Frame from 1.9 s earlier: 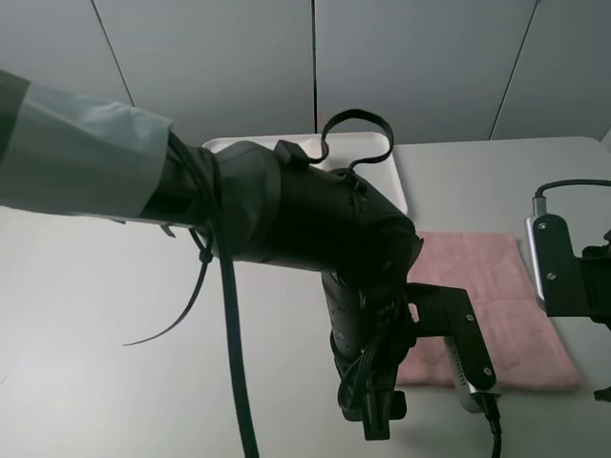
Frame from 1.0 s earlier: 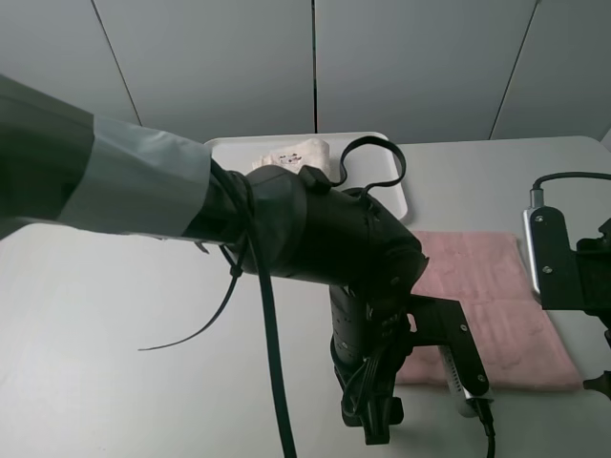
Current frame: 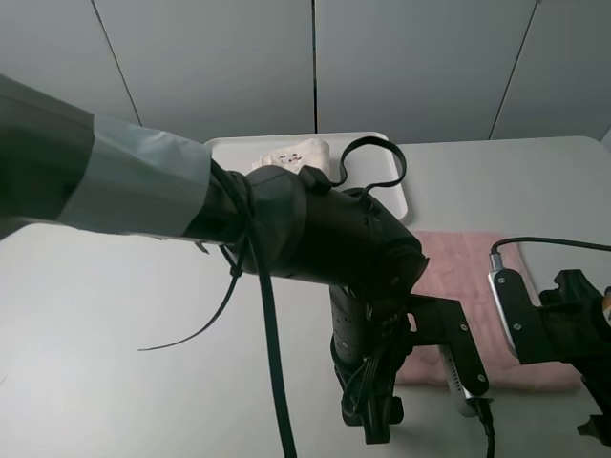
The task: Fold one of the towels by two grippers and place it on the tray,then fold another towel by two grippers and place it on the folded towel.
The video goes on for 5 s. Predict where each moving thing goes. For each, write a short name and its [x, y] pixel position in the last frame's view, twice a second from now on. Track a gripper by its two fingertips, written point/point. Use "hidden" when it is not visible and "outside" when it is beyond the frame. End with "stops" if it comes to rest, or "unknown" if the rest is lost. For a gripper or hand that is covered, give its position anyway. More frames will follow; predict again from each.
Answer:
left gripper: [397, 408]/[388, 353] [395, 407]/[386, 352] [392, 406]/[385, 352] [390, 406]/[384, 351] [390, 405]/[384, 351] [390, 405]/[384, 351] [391, 404]/[384, 351] [391, 403]/[385, 351] [388, 396]/[385, 360] [388, 384]/[387, 373] [389, 371]/[388, 364]
right gripper: [578, 429]/[563, 353] [579, 430]/[566, 354] [581, 431]/[568, 355] [575, 432]/[565, 356] [579, 450]/[565, 372] [566, 431]/[553, 374] [548, 398]/[542, 378] [543, 386]/[540, 379] stops

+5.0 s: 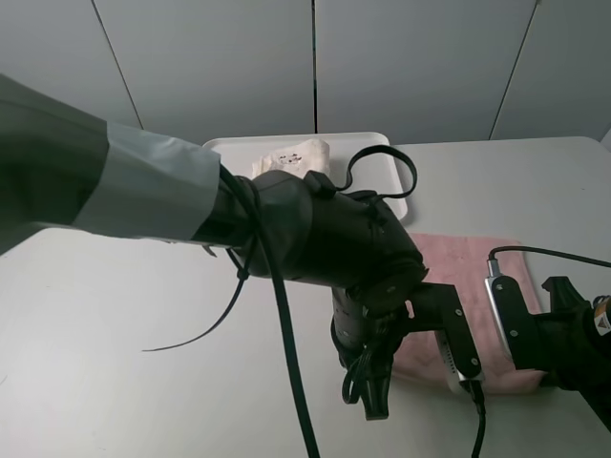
pink towel: [463, 314] [459, 309] [456, 299] [455, 288] [450, 270] [444, 265] [438, 256] [439, 262] [451, 269] stops
left gripper: [390, 370]/[389, 364] [390, 367]/[389, 361] [395, 333]/[393, 326] [394, 298]/[393, 292] [378, 267]/[376, 260] [372, 246]/[370, 239] [365, 224]/[363, 218] [373, 227]/[370, 217] [375, 241]/[379, 222] [329, 232]/[370, 238] [312, 246]/[365, 258]
right gripper: [540, 384]/[538, 377] [529, 367]/[527, 358] [534, 337]/[533, 326] [551, 316]/[553, 305] [540, 265]/[544, 257] [520, 254]/[524, 248] [502, 246]/[507, 239] [501, 248]/[508, 238] [503, 243]/[520, 233] [508, 252]/[577, 252] [506, 254]/[591, 261]

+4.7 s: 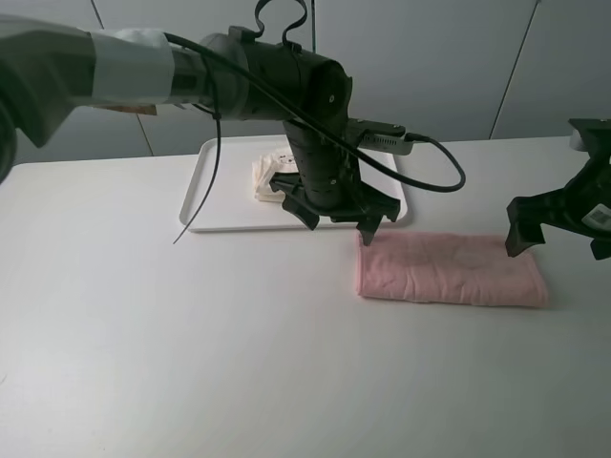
pink towel: [451, 269] [451, 269] [451, 269] [451, 269] [451, 269] [451, 269] [451, 269] [451, 269] [450, 268] [443, 263] [432, 258]
left gripper: [313, 229]/[367, 244] [311, 255]/[365, 265] [310, 271]/[364, 278] stops
right gripper: [510, 256]/[598, 259] [504, 253]/[587, 263] [500, 256]/[579, 268] [499, 267]/[574, 276] [502, 274]/[566, 281] [506, 280]/[558, 285] [508, 281]/[544, 281] [509, 281]/[527, 275] [508, 277]/[523, 271] [488, 253]/[501, 249] [462, 236]/[475, 233]

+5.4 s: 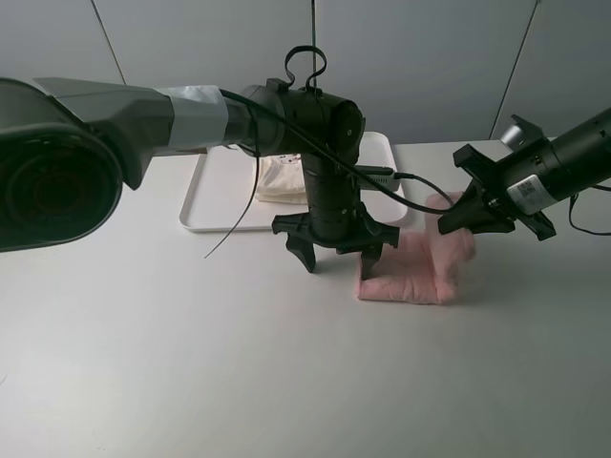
pink towel: [419, 257] [405, 258] [402, 258] [400, 258] [398, 259] [397, 260] [396, 260] [396, 260] [397, 260] [395, 261] [386, 258]
left gripper: [311, 273]/[365, 280] [311, 272]/[365, 279] [306, 256]/[360, 260] [301, 240]/[355, 242] [296, 224]/[350, 224] [290, 209]/[344, 210] [288, 204]/[341, 205] [288, 204]/[340, 206] [288, 204]/[340, 206] [288, 204]/[341, 207] [281, 200]/[332, 204]
right gripper: [440, 231]/[453, 229] [406, 237]/[418, 236] [402, 237]/[414, 237] [399, 237]/[409, 238] [393, 234]/[405, 240] [378, 225]/[400, 247] [381, 221]/[407, 247] [417, 231]/[446, 254] [421, 242]/[451, 262] [411, 256]/[435, 268] [404, 256]/[414, 259]

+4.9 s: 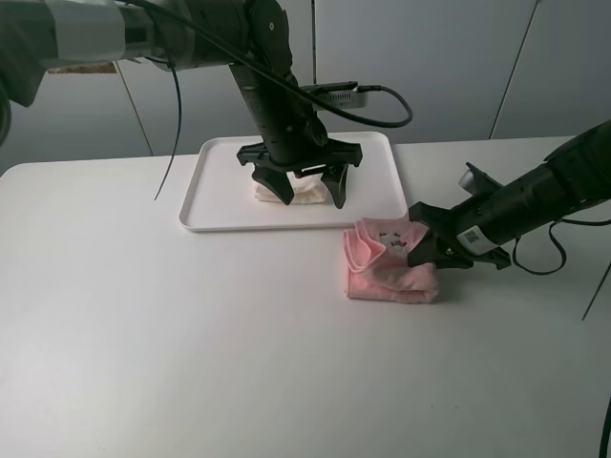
pink towel: [390, 261] [371, 249] [352, 209] [332, 129] [293, 92] [265, 94] [261, 95] [270, 127] [287, 162] stops
left gripper: [287, 204]/[340, 208] [261, 187]/[308, 190] [234, 171]/[276, 173] [204, 156]/[243, 156] [166, 141]/[204, 136] [156, 143]/[194, 135] [156, 143]/[194, 135] [157, 143]/[195, 135] [159, 142]/[197, 135] [157, 138]/[194, 130] [119, 71]/[161, 66]
right gripper: [409, 261]/[419, 264] [388, 240]/[398, 243] [368, 194]/[378, 197] [349, 112]/[359, 115] [310, 73]/[320, 77] [283, 76]/[292, 81] [280, 77]/[289, 83] [286, 112]/[295, 117] [302, 149]/[311, 155] [293, 148]/[340, 162] [349, 60]/[411, 55]

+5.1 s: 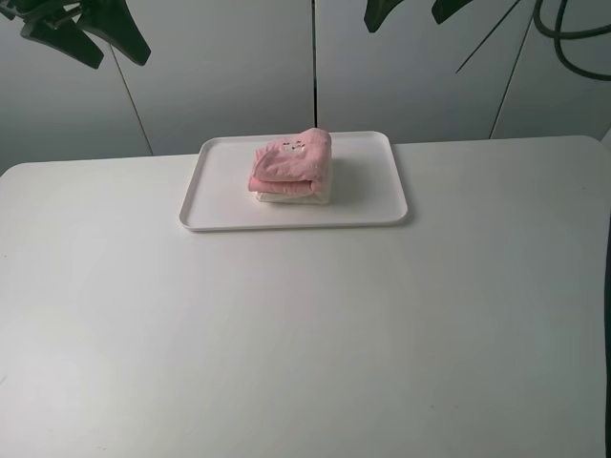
left gripper: [97, 68]/[142, 65] [42, 167]/[64, 157] [0, 243]/[4, 227] outside outside outside outside outside outside outside outside
right gripper: [371, 32]/[438, 23] [476, 124]/[508, 133] [556, 194]/[561, 217] outside outside outside outside outside outside outside outside

